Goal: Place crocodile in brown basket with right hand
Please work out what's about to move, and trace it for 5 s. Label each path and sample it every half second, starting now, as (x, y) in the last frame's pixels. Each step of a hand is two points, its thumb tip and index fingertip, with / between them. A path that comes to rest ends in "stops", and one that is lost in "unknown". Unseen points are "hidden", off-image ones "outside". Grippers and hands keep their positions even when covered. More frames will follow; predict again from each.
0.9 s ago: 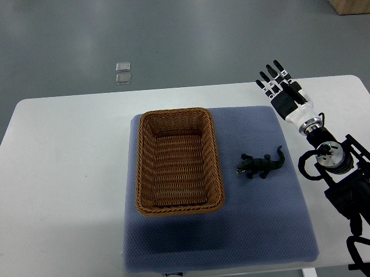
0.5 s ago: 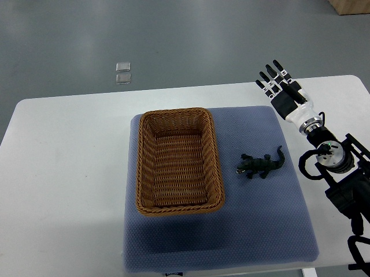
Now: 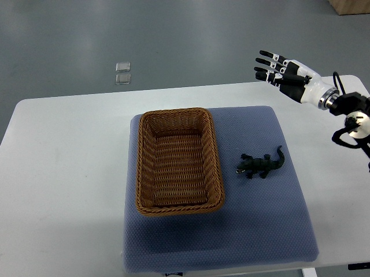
dark green toy crocodile: (261, 164) (261, 164) (261, 164) (261, 164) (261, 164) (261, 164) (261, 160) (256, 136) (251, 113) (195, 117) (177, 131)
black and white robot hand: (275, 80)/(261, 53) (262, 118)/(241, 89) (255, 142)/(228, 115) (264, 159)/(236, 135) (268, 171)/(243, 147) (270, 177)/(248, 155) (270, 170)/(254, 151) (267, 147)/(251, 127) (263, 123)/(247, 103) (207, 126)/(189, 107) (188, 140)/(171, 121)

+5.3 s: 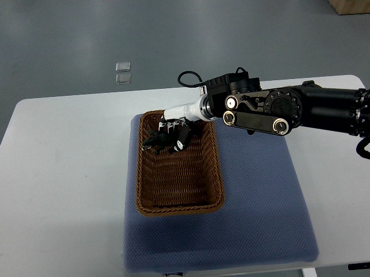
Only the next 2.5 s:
dark green toy crocodile: (166, 140) (169, 150) (174, 155) (176, 157) stops
black and white robot hand: (176, 149)/(160, 130) (179, 160)/(163, 141) (188, 163)/(164, 140) (192, 89)/(181, 57) (237, 35)/(242, 14) (281, 44)/(284, 27)

